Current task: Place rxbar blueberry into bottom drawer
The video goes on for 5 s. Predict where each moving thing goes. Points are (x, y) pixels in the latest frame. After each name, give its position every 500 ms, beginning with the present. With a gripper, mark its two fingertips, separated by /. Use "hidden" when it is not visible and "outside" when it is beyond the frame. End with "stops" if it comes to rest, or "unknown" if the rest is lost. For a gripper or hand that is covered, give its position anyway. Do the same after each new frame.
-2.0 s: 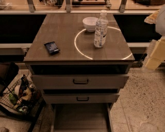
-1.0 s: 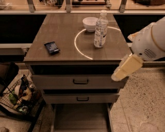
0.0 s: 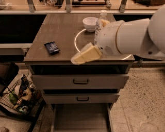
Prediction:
dark blue rxbar blueberry bar: (52, 48) (52, 48) (52, 48) (52, 48) (52, 48) (52, 48) (52, 48) (52, 48) (52, 48) (50, 49) (45, 50)
gripper with yellow padded fingers: (72, 61)/(101, 20) (69, 56)/(99, 18) (67, 52)/(98, 15) (52, 46)/(84, 17) (40, 45)/(74, 19) (35, 47)/(66, 22) (32, 48)/(61, 25) (33, 52)/(61, 32) (33, 57)/(60, 38) (33, 57)/(53, 41) (36, 53)/(46, 45)

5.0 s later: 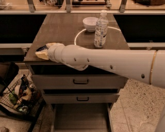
dark blue rxbar blueberry bar: (45, 50) (47, 49) (47, 46) (46, 42) (48, 38) (56, 46) (67, 51) (72, 57) (77, 64) (79, 85) (80, 105)
gripper with yellow padded fingers: (36, 53)/(46, 45) (40, 50)/(48, 44) (41, 46)/(47, 41) (41, 41)/(44, 38) (43, 36)/(45, 34) (52, 44)/(54, 42) (63, 48)/(65, 47) (69, 55)/(71, 53) (74, 62)/(76, 60) (76, 82)/(77, 81) (77, 103)/(79, 101)

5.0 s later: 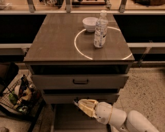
dark blue rxbar blueberry bar: (80, 105) (79, 106) (79, 108) (78, 118) (76, 127) (75, 126) (73, 125) (73, 119) (75, 116) (77, 117) (78, 118)
gripper with yellow padded fingers: (77, 103)/(79, 101) (76, 104)/(78, 102) (76, 105)/(78, 103) (74, 117)/(76, 114) (72, 126)/(74, 123) (71, 125)/(72, 122) (69, 123)/(71, 121) (69, 118)/(71, 115) (71, 114)/(72, 112) (73, 115)/(75, 113) (75, 116)/(76, 114)

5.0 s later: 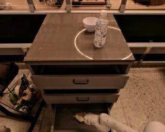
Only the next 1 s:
dark blue rxbar blueberry bar: (78, 118) (77, 119) (76, 121)

